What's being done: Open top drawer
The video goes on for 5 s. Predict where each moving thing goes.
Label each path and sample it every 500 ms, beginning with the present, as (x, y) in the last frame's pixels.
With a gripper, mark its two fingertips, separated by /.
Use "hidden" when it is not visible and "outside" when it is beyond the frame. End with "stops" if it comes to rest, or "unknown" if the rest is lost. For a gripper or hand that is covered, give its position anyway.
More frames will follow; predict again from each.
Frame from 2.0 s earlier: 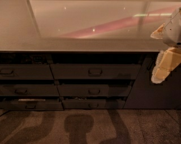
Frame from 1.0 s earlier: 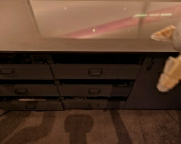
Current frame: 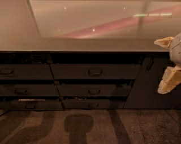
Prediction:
robot gripper: (155, 42)/(161, 93) (153, 45)/(158, 90) (153, 48)/(160, 90) (152, 50)/(162, 91) (149, 49)/(159, 90) (150, 51)/(158, 94) (150, 53)/(158, 98) (149, 55)/(157, 98) (147, 60)/(154, 98) (145, 66)/(151, 97) (141, 68)/(147, 97)

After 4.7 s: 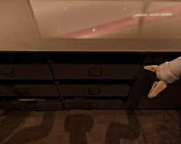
robot gripper: (144, 68)/(150, 97) (140, 68)/(146, 98) (134, 69)/(142, 100) (127, 72)/(137, 103) (120, 74)/(132, 105) (120, 71)/(132, 102) (121, 65)/(131, 95) (121, 63)/(131, 92) (123, 66)/(133, 95) (121, 66)/(132, 95) (122, 68)/(132, 97)

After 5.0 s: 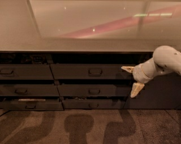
robot gripper: (122, 68)/(132, 97) (122, 68)/(132, 97) (122, 68)/(132, 98) (127, 56)/(135, 85) (126, 58)/(134, 86) (125, 60)/(134, 87) (125, 59)/(133, 85) (125, 58)/(133, 84) (125, 59)/(133, 84) (125, 60)/(133, 84) (125, 61)/(132, 83)

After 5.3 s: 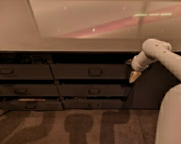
robot gripper: (125, 63)/(131, 82) (125, 63)/(128, 76) (125, 63)/(127, 73) (125, 63)/(126, 72) (127, 64)/(128, 72) (128, 65)/(130, 72) (128, 64)/(129, 71) (130, 66)/(131, 72) (131, 67)/(133, 72) stops

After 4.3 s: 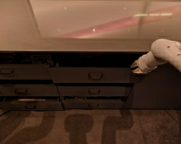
dark gray drawer: (96, 71) (95, 72) (95, 72) (95, 73) (95, 73) (96, 74) (96, 75) (96, 75) stops
robot gripper: (131, 67)/(132, 72) (131, 68)/(132, 72) (131, 68)/(132, 73) (131, 69)/(132, 74) (131, 70)/(133, 74) (132, 71)/(133, 76) (132, 72)/(133, 76) (132, 73)/(134, 77) (132, 73)/(134, 78) (135, 77)/(137, 80) (137, 89)/(138, 93)

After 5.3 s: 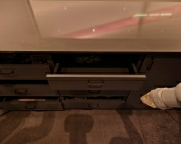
robot gripper: (141, 98)/(143, 101) (139, 95)/(141, 98) (138, 84)/(139, 87) (137, 75)/(137, 77) (135, 72)/(136, 75) (133, 69)/(134, 72) (129, 72)/(130, 75) (125, 74)/(127, 77) (125, 73)/(127, 76) (126, 69)/(127, 72) (126, 67)/(128, 70)

